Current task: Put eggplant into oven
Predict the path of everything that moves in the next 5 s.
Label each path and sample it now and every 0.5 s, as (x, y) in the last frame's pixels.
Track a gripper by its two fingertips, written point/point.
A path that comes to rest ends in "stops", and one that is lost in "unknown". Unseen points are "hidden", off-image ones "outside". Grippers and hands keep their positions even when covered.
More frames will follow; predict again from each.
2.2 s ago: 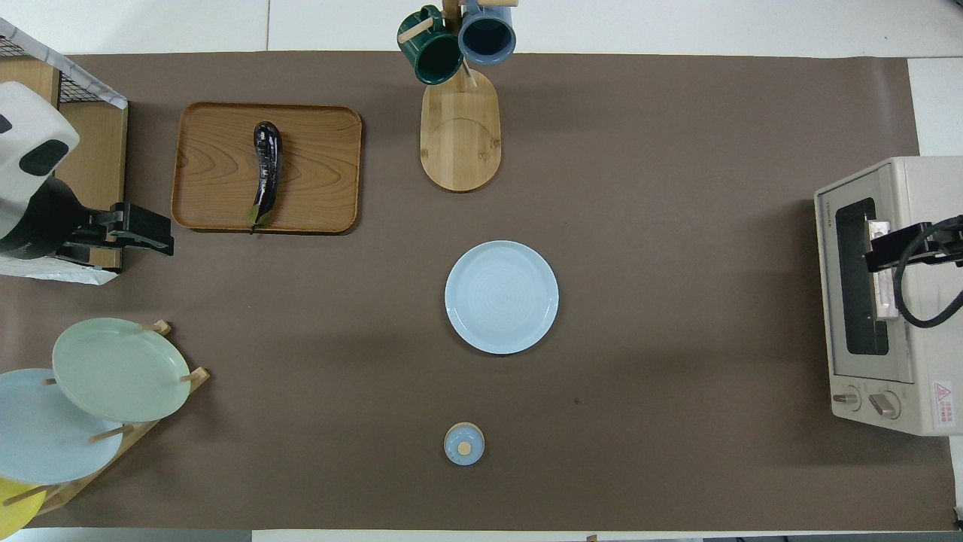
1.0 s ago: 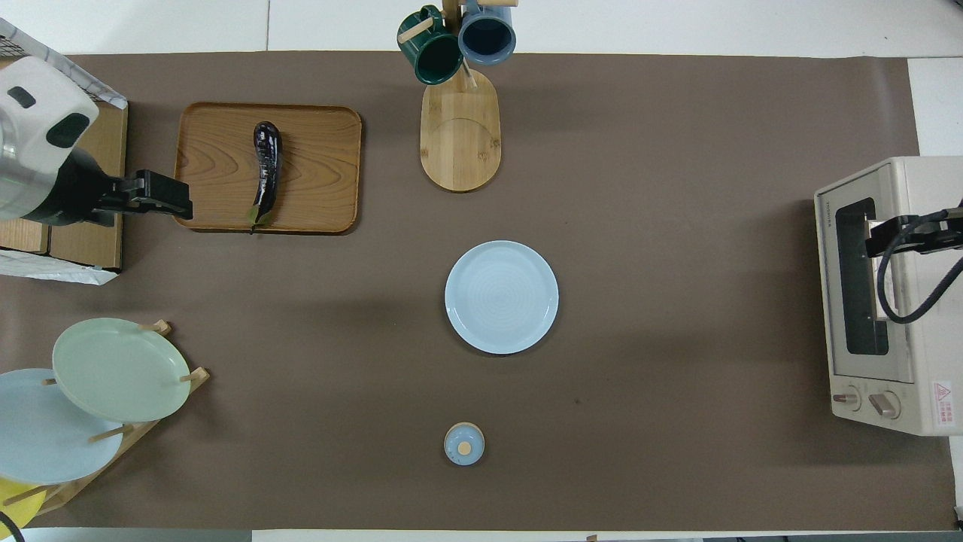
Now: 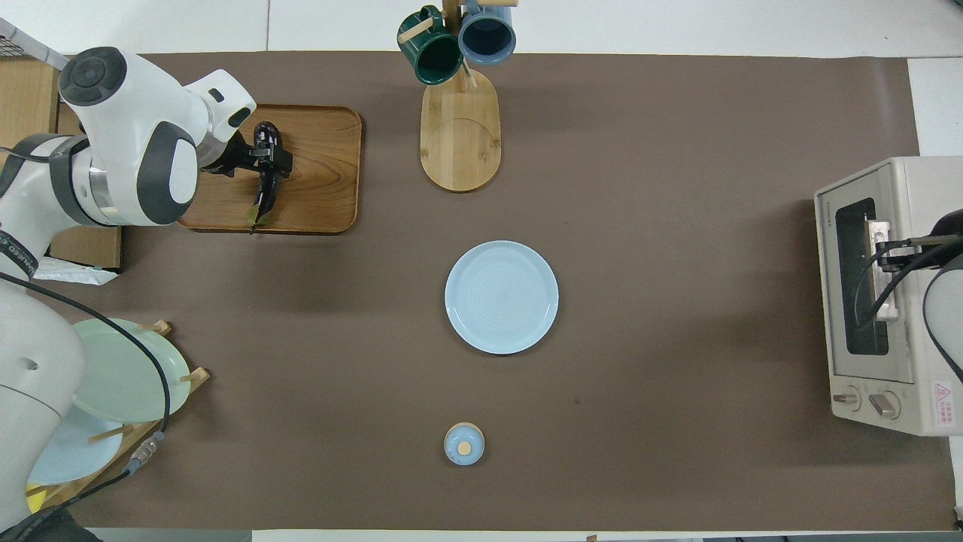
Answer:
dark purple eggplant: (266, 173) (266, 173) (265, 173) (260, 162) (371, 211) (468, 274) hidden hidden (498, 297) stops
toaster oven door: (864, 275) (861, 275) (819, 275) (789, 280) (781, 282) stops
robot's left gripper: (281, 168)/(230, 168) (289, 175)/(240, 173) (275, 176)/(258, 175) (272, 164)/(254, 164) (389, 206)/(369, 207) (486, 276)/(467, 275) (512, 304)/(495, 303) (514, 301)/(489, 300) (452, 246)/(392, 251) (266, 194)/(203, 196) (212, 222)/(142, 221)
robot's right gripper: (888, 262)/(887, 262) (876, 266)/(875, 266) (795, 269)/(794, 269) (735, 272)/(734, 272) (720, 274)/(720, 274) (691, 264)/(690, 264) (713, 247)/(683, 249) (738, 260)/(679, 269) (698, 254)/(640, 262) (522, 252)/(463, 255) (458, 277)/(410, 282)

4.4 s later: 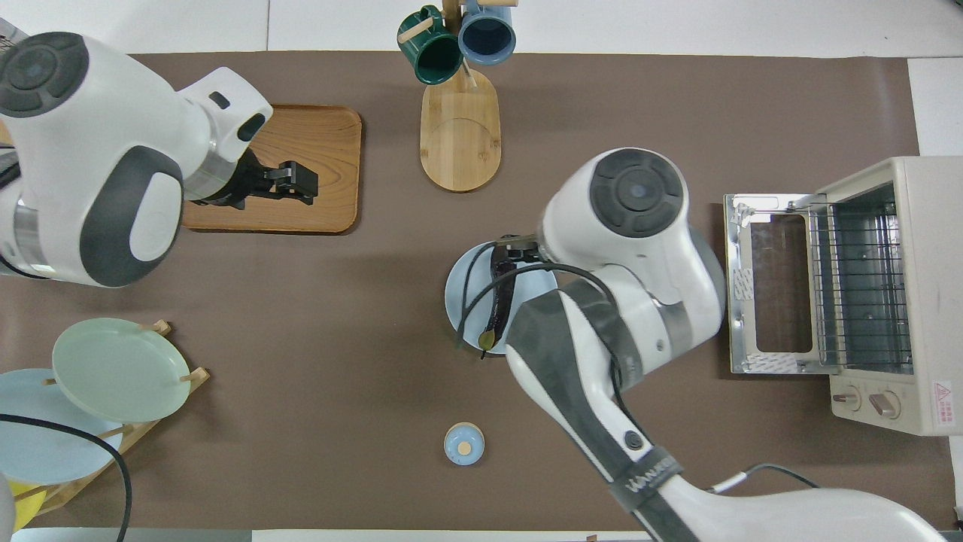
dark purple eggplant: (498, 297) (498, 297) (498, 297) (548, 263) hidden hidden (854, 258) (862, 268) hidden (883, 275) (883, 275)
light blue plate: (501, 297) (501, 297) (501, 297) (532, 283) (666, 271) hidden (839, 273) (849, 277) hidden (871, 282) (871, 282)
robot's left gripper: (302, 193)/(239, 199) (220, 211)/(153, 210) (199, 252)/(126, 251) (163, 247)/(83, 245) (180, 251)/(101, 248) (187, 255)/(111, 253) (183, 257)/(106, 255) (183, 256)/(105, 255) (182, 254)/(105, 252) (170, 252)/(92, 253) (170, 252)/(92, 252)
robot's right gripper: (570, 251)/(509, 255) (459, 274)/(405, 279) (461, 286)/(436, 289) (475, 287)/(474, 287) (595, 274)/(594, 274) (744, 297)/(743, 297) (799, 295)/(797, 296) (804, 298)/(793, 302) (763, 272)/(753, 276) (713, 274)/(712, 274) (707, 280)/(707, 280)

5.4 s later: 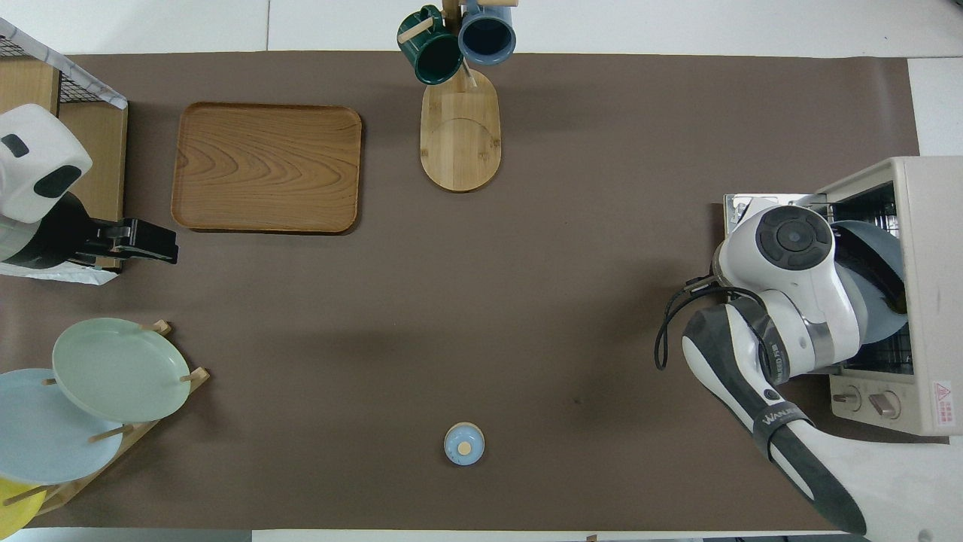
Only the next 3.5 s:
toaster oven door: (779, 283) (799, 277) (863, 276) stops
robot's right gripper: (717, 280)/(717, 281) (750, 273)/(749, 273) (891, 254)/(890, 254) (880, 243)/(857, 254) (902, 242)/(829, 260) (896, 252)/(824, 265) (914, 248)/(837, 258) unknown

